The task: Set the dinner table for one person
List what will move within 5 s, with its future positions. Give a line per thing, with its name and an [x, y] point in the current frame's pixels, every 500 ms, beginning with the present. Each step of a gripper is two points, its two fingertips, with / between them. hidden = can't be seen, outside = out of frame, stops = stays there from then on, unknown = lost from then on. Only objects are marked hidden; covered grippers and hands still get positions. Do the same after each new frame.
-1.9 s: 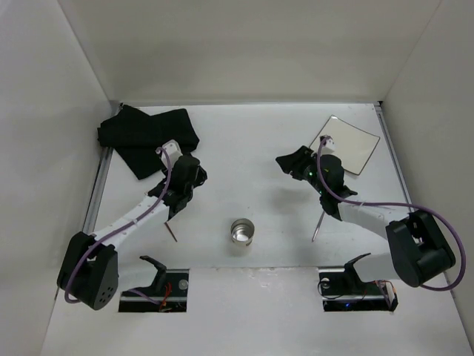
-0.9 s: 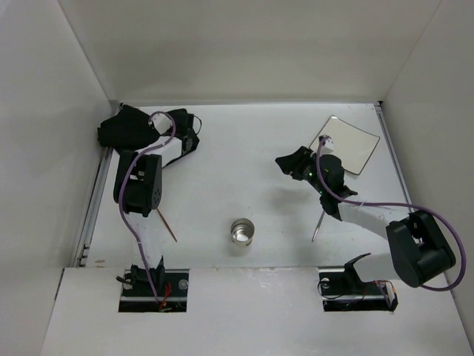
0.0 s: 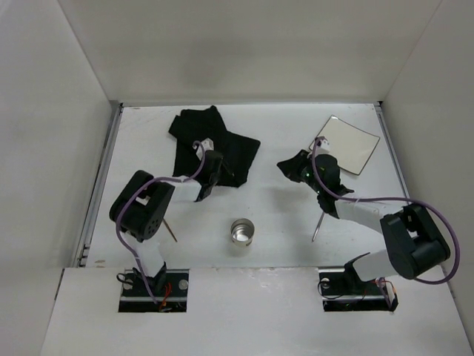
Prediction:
black cloth placemat: [213, 148] [219, 156] [223, 161] [223, 159] [236, 159] [240, 164] [237, 168] [237, 169] [232, 161] stops
robot's left gripper: [231, 173]/[232, 173] [226, 186]/[233, 183] [181, 199]/[189, 191] [186, 182]/[187, 180] [189, 183]/[189, 182] [176, 196]/[177, 194] [175, 198]/[180, 193] [202, 203]/[208, 199] [207, 198]/[213, 194] [200, 198]/[206, 194] [186, 196]/[192, 192]
robot's right gripper: [278, 163]/[279, 163] [268, 166]/[277, 170] [266, 167]/[272, 169] [266, 165]/[266, 165] [297, 160]/[297, 160] [291, 195]/[293, 196] [296, 185]/[303, 189] [277, 208]/[279, 209] [279, 188]/[280, 188] [284, 187]/[290, 191] [288, 192]/[293, 196]

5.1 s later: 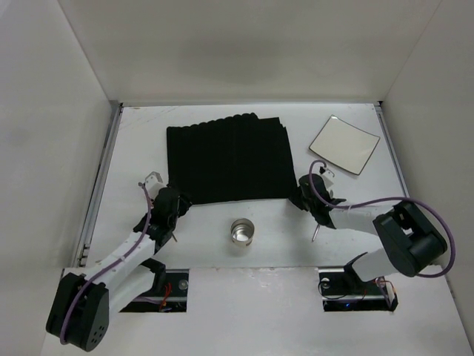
black cloth placemat: [230, 159] [238, 165] [241, 167] stops
white square plate: [344, 144] [344, 144] [344, 144] [344, 144] [344, 144] [344, 144] [344, 142] [341, 137] [335, 129] [259, 146] [237, 158]
robot's left gripper: [182, 199]/[188, 194] [172, 207]/[180, 200] [175, 208]/[178, 205] [176, 208]/[178, 207] [183, 197]/[189, 193] [205, 194]/[212, 191] [206, 192]/[213, 189] [204, 189]/[211, 187] [200, 187]/[207, 184] [198, 185]/[205, 181] [195, 182]/[201, 178]
robot's right gripper: [290, 194]/[290, 194] [297, 201]/[297, 201] [298, 204]/[298, 204] [306, 191]/[314, 198] [352, 168]/[357, 179] [362, 167]/[363, 175] [359, 163]/[359, 168] [355, 160]/[355, 160] [352, 147]/[352, 147] [281, 154]/[281, 154] [260, 169]/[260, 169]

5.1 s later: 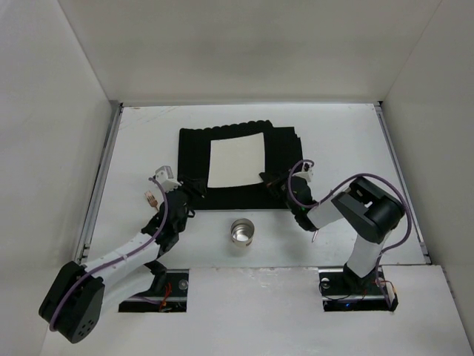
metal cup: [242, 231] [242, 231] [242, 231] [242, 231] [242, 231] [242, 231] [246, 222] [264, 180] [288, 128] [286, 129] [286, 131]
robot's left gripper: [196, 183]/[202, 179] [197, 184]/[203, 181] [198, 185]/[204, 182] [198, 185]/[204, 182] [197, 186]/[204, 183] [198, 188]/[205, 185] [199, 189]/[206, 186] [202, 191]/[209, 188] [210, 195]/[217, 193] stops
robot's right gripper: [261, 173]/[261, 173] [263, 171]/[264, 173] [267, 173]/[269, 177] [271, 175]/[274, 181] [268, 186]/[268, 186] [250, 217]/[258, 214] [253, 223]/[253, 223] [283, 158]/[283, 158] [300, 126]/[300, 126] [297, 128]/[297, 128] [294, 127]/[300, 129]

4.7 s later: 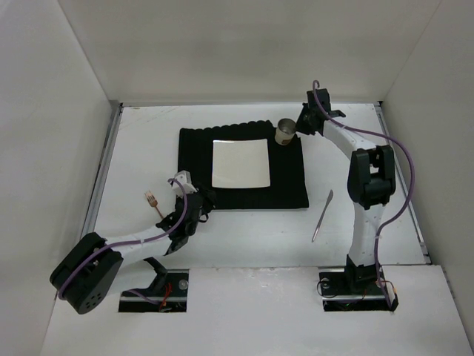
silver knife: [322, 216] [322, 216] [322, 216] [324, 217] [325, 217] [325, 217] [325, 217] [325, 217] [324, 216] [324, 208] [296, 185]
robot's left gripper: [206, 194]/[213, 192] [207, 194]/[213, 192] [205, 190]/[212, 187] [204, 190]/[211, 187] stops
robot's right gripper: [296, 129]/[297, 129] [296, 128]/[302, 131] [324, 183]/[324, 183] [317, 215]/[320, 217] [318, 217]/[322, 219] [324, 222]/[329, 224] [322, 219]/[326, 221] [321, 224]/[324, 225] [322, 223]/[323, 224] [322, 216]/[322, 216] [298, 184]/[298, 184]

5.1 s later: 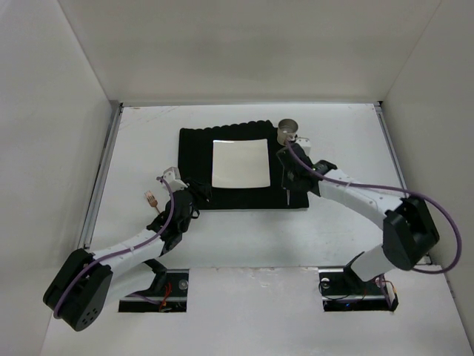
copper fork: [161, 216] [161, 216] [161, 216] [161, 216] [161, 216] [161, 216] [162, 216] [163, 216] [164, 203] [194, 176] [196, 174]
robot's left gripper: [202, 188]/[208, 185] [201, 188]/[208, 185] [201, 189]/[208, 186] [201, 189]/[208, 186] [193, 184]/[194, 184] [161, 217]/[165, 214] [163, 224]/[166, 221] [164, 221]/[167, 219] [166, 206]/[167, 205] [194, 177]/[196, 177] [197, 179]/[198, 179]
robot's right gripper: [288, 183]/[288, 183] [282, 182]/[282, 182] [286, 183]/[286, 183] [281, 176]/[292, 176] [291, 173]/[291, 173] [294, 175]/[296, 175] [291, 176]/[294, 177] [294, 173]/[298, 174] [306, 170]/[310, 172] stops

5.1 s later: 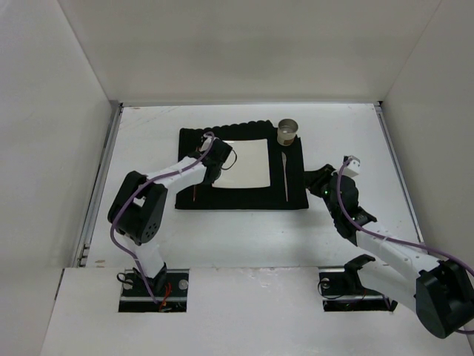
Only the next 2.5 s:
robot's left gripper: [196, 179]/[198, 179] [195, 180]/[197, 180] [196, 180]/[198, 180] [190, 177]/[199, 177] [158, 183]/[169, 177] [154, 207]/[163, 197]
robot's right gripper: [305, 172]/[309, 174] [305, 172]/[309, 174] [305, 172]/[309, 174] [306, 169]/[311, 171] [316, 170]/[324, 175] [320, 172]/[329, 179]

